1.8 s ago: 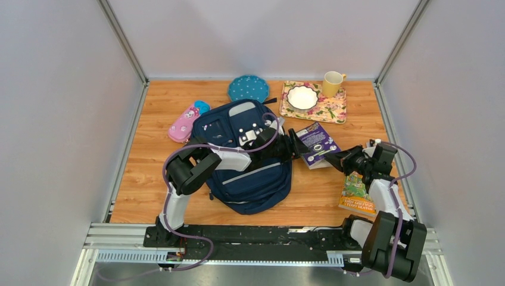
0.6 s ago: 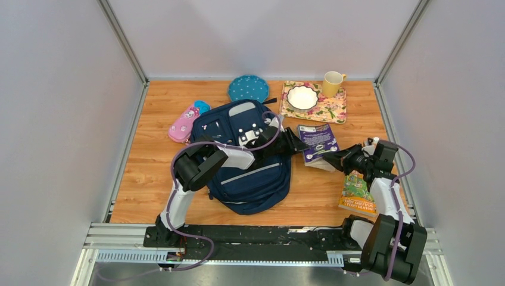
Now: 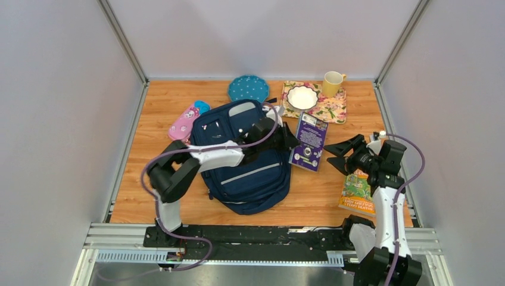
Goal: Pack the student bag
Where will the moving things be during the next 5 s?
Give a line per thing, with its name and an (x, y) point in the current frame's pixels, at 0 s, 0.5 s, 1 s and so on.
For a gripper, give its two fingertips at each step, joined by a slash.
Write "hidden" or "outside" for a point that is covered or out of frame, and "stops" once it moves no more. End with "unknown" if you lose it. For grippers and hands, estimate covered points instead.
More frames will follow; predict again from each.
purple book: (309, 142) (283, 134) (269, 134) (260, 129) (260, 129) (261, 133) (275, 136) (311, 140) (321, 146) (320, 148) (321, 152)
robot's left gripper: (299, 142)/(300, 142) (271, 135)/(272, 135) (253, 137)/(255, 136) (248, 139)/(249, 139) (251, 138)/(251, 138) (250, 144)/(250, 143) (250, 145)/(257, 144) (256, 179)/(267, 192) (266, 184)/(274, 198) (267, 188)/(272, 196) (269, 192)/(269, 192)
robot's right gripper: (324, 146)/(328, 157) (299, 159)/(302, 166) (273, 167)/(277, 174) (269, 157)/(272, 162) (268, 151)/(269, 156) (268, 144)/(268, 147) (281, 146)/(282, 147) (320, 149)/(322, 151) (321, 157)/(323, 159) stops

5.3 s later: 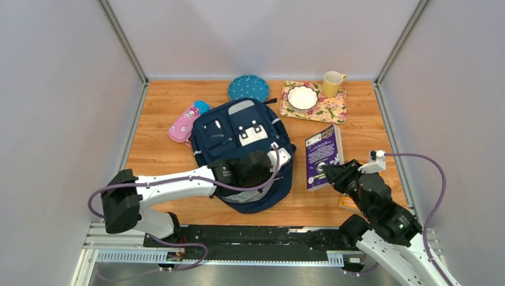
purple book: (324, 157) (298, 178) (275, 175) hidden hidden hidden hidden hidden hidden hidden hidden
robot's left gripper: (269, 178)/(269, 178) (271, 147)/(271, 147) (266, 146)/(266, 146) (266, 148)/(266, 148) (262, 151)/(262, 151) (263, 151)/(263, 151) (263, 151)/(263, 151) (262, 150)/(262, 150) (262, 151)/(262, 151) (260, 154)/(260, 154) (260, 160)/(260, 160)
robot's right gripper: (324, 167)/(327, 169) (303, 186)/(305, 188) (281, 178)/(282, 180) (261, 159)/(263, 161) (246, 148)/(249, 155) (253, 158)/(261, 167) (246, 152)/(248, 154) (250, 157)/(258, 165) (249, 156)/(250, 157) (248, 152)/(254, 156) (277, 158)/(286, 161)

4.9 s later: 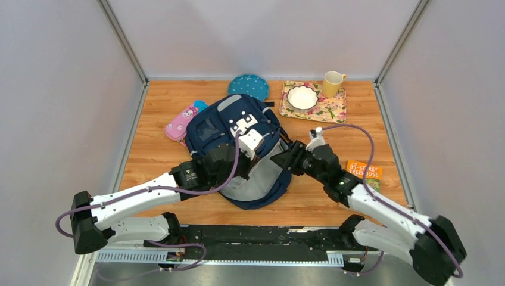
orange and green book: (361, 188) (361, 188) (361, 188) (357, 185) (353, 181) (346, 175) (343, 171) (338, 169) (334, 163) (332, 165) (316, 155)
robot's left gripper: (259, 158)/(259, 158) (255, 164)/(266, 176) (255, 162)/(266, 175) (259, 167)/(271, 181) (264, 166)/(275, 180) (291, 155)/(304, 169) (309, 155)/(320, 166) (320, 163)/(329, 171) (318, 159)/(326, 164) (312, 162)/(322, 168) (280, 132)/(293, 141)
robot's right gripper: (271, 158)/(279, 161) (317, 157)/(338, 167) (368, 164)/(385, 185) (370, 184)/(382, 206) (357, 177)/(368, 196) (343, 170)/(355, 186) (352, 162)/(363, 182) (345, 161)/(354, 177) (342, 162)/(344, 167) (340, 162)/(343, 166) (332, 146)/(334, 150)

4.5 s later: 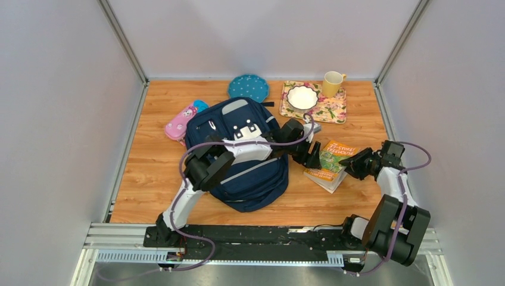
orange and green book: (331, 165) (315, 155) (298, 144) (287, 152) (258, 157) (247, 153) (250, 146) (249, 144) (264, 144) (310, 142) (325, 144)
robot's left gripper: (311, 162)/(321, 168) (278, 132)/(291, 141) (276, 142)/(287, 147) (285, 141)/(286, 143) (254, 147)/(257, 149) (240, 145)/(243, 146) (244, 137)/(245, 138) (244, 137)/(244, 137) (242, 142)/(245, 143) (245, 161)/(259, 167) (268, 178)/(277, 193)
robot's right gripper: (341, 161)/(343, 165) (330, 146)/(332, 149) (309, 142)/(310, 144) (298, 149)/(299, 150) (304, 151)/(317, 156) (278, 175)/(285, 179) (266, 166)/(270, 172) (261, 158)/(262, 161) (265, 160)/(265, 160) (309, 154)/(312, 156) (332, 158)/(335, 160)

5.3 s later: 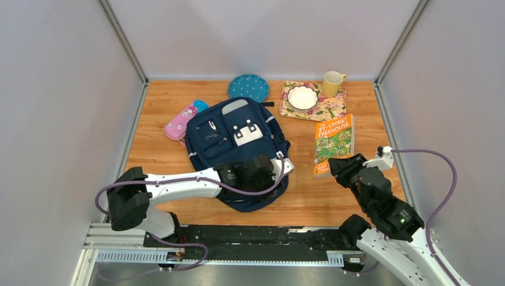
orange and green book: (334, 145) (333, 146) (328, 152) (307, 167) (278, 165) hidden hidden hidden hidden hidden hidden
robot's left gripper: (269, 184)/(275, 195) (268, 188)/(270, 192) (267, 180)/(267, 180) (258, 155)/(258, 155) (259, 151)/(259, 151) (261, 152)/(261, 152) (258, 153)/(258, 153) (256, 154)/(256, 154) (257, 154)/(257, 154) (257, 156)/(257, 156) (265, 169)/(265, 169)
robot's right gripper: (330, 160)/(334, 162) (329, 160)/(333, 162) (330, 164)/(333, 167) (310, 180)/(313, 182) (280, 181)/(281, 184) (255, 158)/(257, 161) (243, 151)/(246, 156) (251, 161)/(254, 166) (242, 145)/(243, 147) (263, 153)/(267, 159) (294, 165)/(304, 172)

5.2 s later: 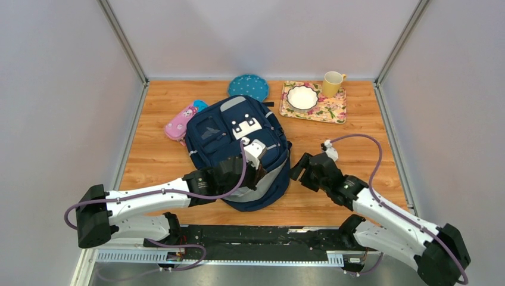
navy blue backpack: (238, 152) (238, 152) (238, 152) (238, 152) (238, 152) (238, 153) (238, 153) (238, 153) (239, 153) (244, 152) (253, 150)
robot's left gripper: (266, 171)/(266, 171) (266, 170)/(266, 170) (265, 169)/(265, 169) (265, 169)/(265, 169) (268, 178)/(268, 178) (267, 186)/(271, 189) (229, 167)/(247, 174) (188, 180)/(208, 175) (205, 184)/(213, 181) (222, 183)/(222, 183) (244, 184)/(244, 184)
robot's right gripper: (288, 172)/(301, 179) (278, 170)/(292, 176) (281, 171)/(286, 174) (285, 171)/(285, 171) (289, 173)/(290, 173) (288, 173)/(296, 176) (287, 175)/(300, 180) (281, 186)/(295, 190) (280, 187)/(292, 191) (277, 193)/(288, 194) (266, 208)/(277, 205)

